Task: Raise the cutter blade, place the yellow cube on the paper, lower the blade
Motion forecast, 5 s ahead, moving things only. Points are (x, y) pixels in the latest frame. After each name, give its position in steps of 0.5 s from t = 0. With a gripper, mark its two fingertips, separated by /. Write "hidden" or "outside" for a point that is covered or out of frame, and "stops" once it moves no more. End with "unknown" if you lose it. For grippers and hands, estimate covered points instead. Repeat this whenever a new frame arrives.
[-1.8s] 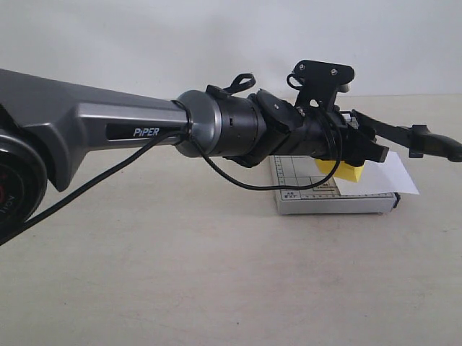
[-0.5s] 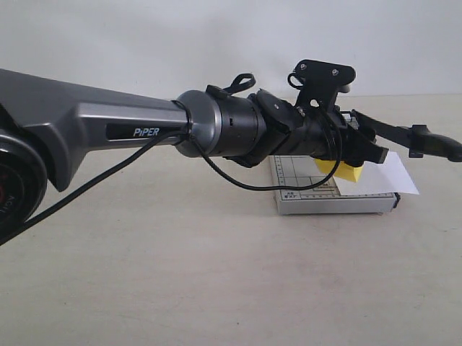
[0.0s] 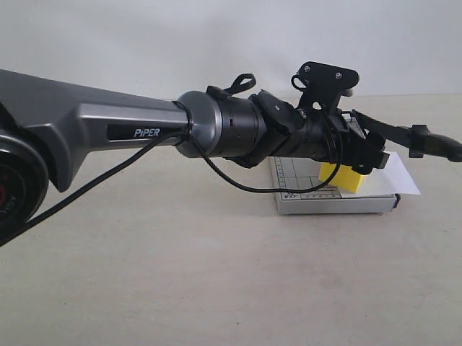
left gripper: (362, 172)/(352, 151) (370, 167)/(358, 142) (347, 128)/(336, 111) (310, 136)/(296, 124) outside outside outside outside outside outside outside

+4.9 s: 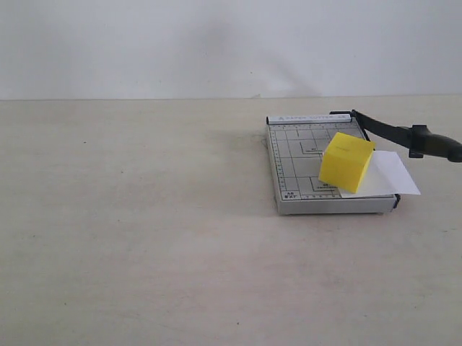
right gripper: outside outside outside outside outside outside (459, 133)/(461, 132) (434, 138)/(461, 136) (421, 151)/(461, 148) (417, 162)/(458, 160) (434, 164)/(454, 164)

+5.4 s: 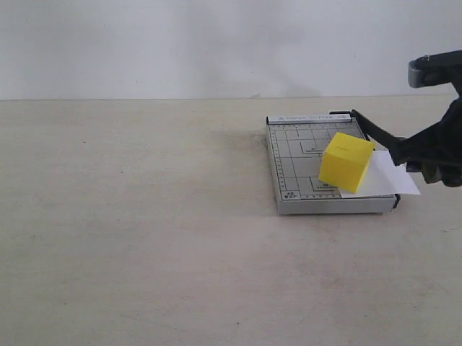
black cutter blade with handle: (409, 150) (405, 166) (402, 175) (401, 178) stops
right gripper: (431, 181)/(452, 182) (425, 209)/(446, 210) (420, 225)/(442, 226) (417, 234)/(439, 234) (415, 239)/(437, 239) (416, 199)/(439, 201) outside outside outside outside outside

